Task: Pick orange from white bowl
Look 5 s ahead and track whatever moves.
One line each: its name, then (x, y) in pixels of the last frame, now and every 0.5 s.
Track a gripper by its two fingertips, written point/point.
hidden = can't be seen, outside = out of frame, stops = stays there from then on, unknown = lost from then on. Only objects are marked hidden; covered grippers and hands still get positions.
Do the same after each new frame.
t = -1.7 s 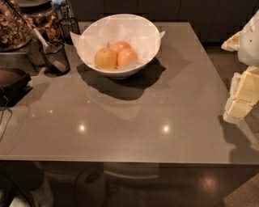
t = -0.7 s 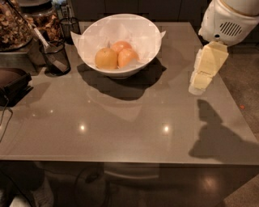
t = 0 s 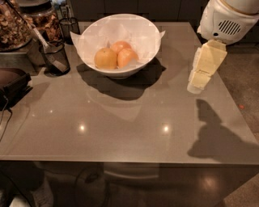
white robot gripper with yellow fingers: (194, 91)/(192, 83) (178, 78)/(177, 71) (166, 69)/(166, 62) (157, 63)/(158, 56) (148, 56)/(150, 51) (138, 54)/(141, 48) (131, 52)/(134, 47) (129, 53)/(133, 47) (125, 54)/(130, 48) (122, 54)/(127, 48) (121, 55)/(127, 49)

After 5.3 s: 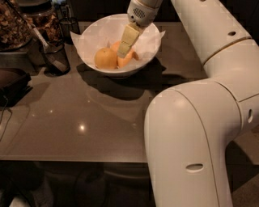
white robot gripper with yellow fingers: (121, 56)/(128, 49) (121, 57)/(129, 50) (122, 59)/(130, 51) (122, 61)/(131, 53) (122, 63)/(131, 54) (122, 65)/(131, 55) (121, 67)/(131, 57) (121, 68)/(132, 57) (121, 68)/(132, 57) (122, 66)/(132, 56) (122, 65)/(133, 55)

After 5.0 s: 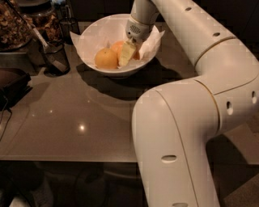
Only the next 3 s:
orange: (129, 55) (132, 50) (134, 46) (132, 43) (131, 44) (128, 50) (128, 47)
white robot gripper with yellow fingers: (122, 65)/(133, 55) (125, 61)/(134, 52) (127, 58)/(136, 49) (126, 56)/(134, 47) (125, 59)/(132, 49) (122, 65)/(129, 55) (122, 63)/(129, 53)

